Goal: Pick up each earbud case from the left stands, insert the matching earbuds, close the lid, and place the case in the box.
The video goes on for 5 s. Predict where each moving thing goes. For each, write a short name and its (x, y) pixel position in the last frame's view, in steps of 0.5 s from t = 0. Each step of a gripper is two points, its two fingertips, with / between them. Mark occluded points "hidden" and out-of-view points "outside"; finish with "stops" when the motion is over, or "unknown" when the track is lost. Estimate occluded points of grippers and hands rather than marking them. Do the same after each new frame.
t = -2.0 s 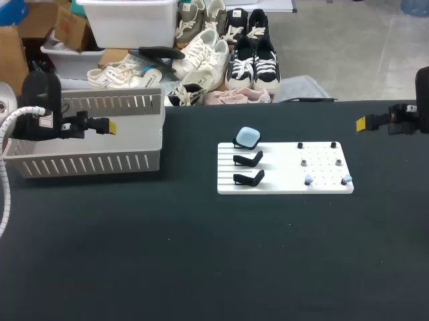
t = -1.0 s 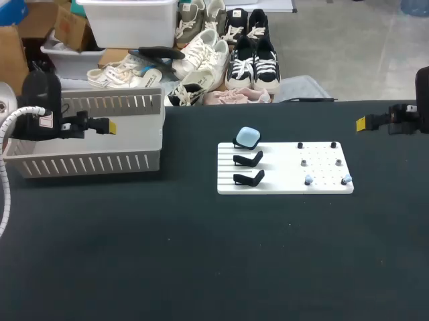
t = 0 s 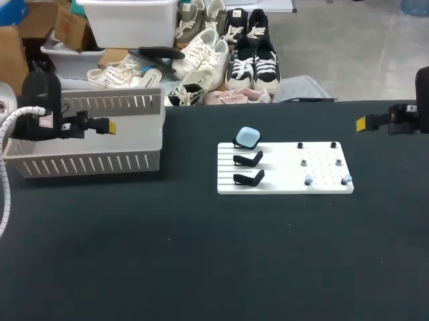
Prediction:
robot's left gripper: (83, 134)/(113, 130) (83, 134)/(113, 130) (91, 125)/(119, 132) (117, 110)/(134, 132) (152, 105)/(160, 134) (166, 104)/(172, 130) (173, 105)/(177, 132) (198, 110)/(202, 137) (212, 110)/(215, 136) (221, 114)/(224, 140) (229, 118)/(232, 141)

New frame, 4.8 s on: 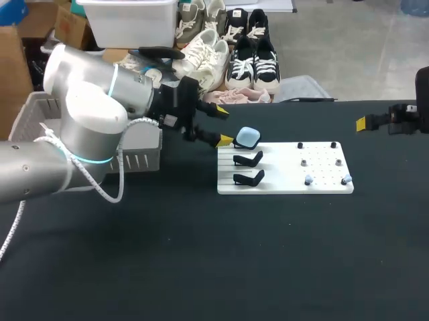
light blue earbud case: (248, 137) (248, 137) (248, 137) (248, 137) (248, 137) (248, 137) (248, 137) (248, 137) (248, 136) (248, 130) (249, 122)
robot's left gripper: (226, 117)/(230, 141) (231, 120)/(235, 143) (233, 124)/(237, 146) (237, 125)/(242, 147) (240, 127)/(244, 148) (242, 128)/(247, 150) (243, 132)/(246, 148) (244, 134)/(246, 146) (245, 137)/(247, 144) (246, 135)/(247, 141) (244, 123)/(246, 129)

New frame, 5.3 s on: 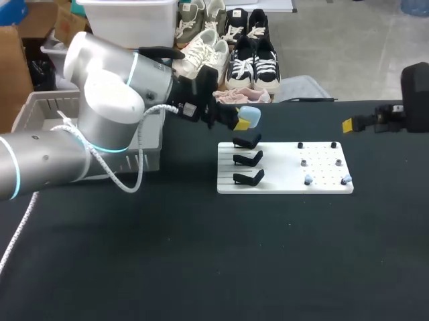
light blue earbud case: (249, 117) (262, 118) (272, 119) (278, 120) (281, 122) (282, 124) (280, 127) (278, 134) (277, 141) stops
robot's left gripper: (246, 119)/(248, 125) (257, 119)/(259, 126) (269, 120)/(270, 127) (274, 121)/(275, 129) (279, 122)/(280, 130) (280, 126)/(280, 133) (278, 128)/(278, 135) (277, 138)/(278, 147) (276, 145)/(278, 154) stops
robot's right gripper: (347, 128)/(375, 128) (313, 133)/(340, 131) (300, 132)/(325, 129) (292, 128)/(315, 125) (289, 127)/(311, 124) (291, 121)/(313, 119) (312, 113)/(336, 111) (334, 122)/(359, 120) (342, 129)/(368, 127) (345, 132)/(371, 131) (346, 141)/(373, 138)

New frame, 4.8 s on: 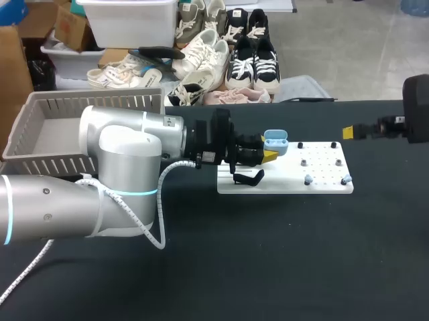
robot's right gripper: (345, 134)/(371, 132) (347, 156)/(373, 148) (347, 167)/(374, 154) (341, 180)/(371, 164) (341, 184)/(373, 167) (341, 185)/(369, 169) (340, 186)/(366, 172) (344, 183)/(359, 174) (344, 184)/(357, 177) stops

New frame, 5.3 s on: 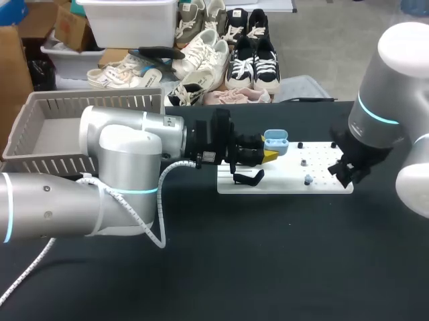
light blue earbud: hidden hidden hidden hidden hidden hidden hidden (320, 147) (298, 138) (282, 138) (279, 139)
robot's right gripper: (345, 183)/(354, 179) (346, 183)/(352, 180) (346, 179)/(352, 176) (349, 175)/(354, 173) (349, 176)/(354, 173) (351, 175)/(357, 174) (343, 170)/(351, 172) (321, 146)/(328, 148) (297, 137)/(304, 139) (282, 136)/(288, 138) (278, 136)/(285, 138)

